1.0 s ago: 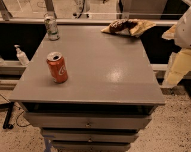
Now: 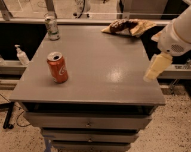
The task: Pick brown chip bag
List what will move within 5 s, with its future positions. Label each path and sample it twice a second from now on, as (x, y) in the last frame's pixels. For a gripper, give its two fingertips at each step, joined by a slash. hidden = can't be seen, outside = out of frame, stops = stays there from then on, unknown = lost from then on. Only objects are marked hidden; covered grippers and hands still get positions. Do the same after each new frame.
brown chip bag: (129, 27) (129, 27) (129, 27) (129, 27) (129, 27) (128, 27) (126, 26) (123, 26) (119, 26) (116, 27) (114, 29)
robot gripper: (146, 79)/(152, 39) (137, 63)/(150, 27) (134, 49)/(153, 17) (134, 40)/(155, 11) (132, 37)/(153, 11) (129, 36)/(147, 13) (125, 36)/(140, 18) (124, 35)/(135, 21) (126, 31)/(131, 24) (124, 29)/(129, 23) (123, 26)/(127, 20)

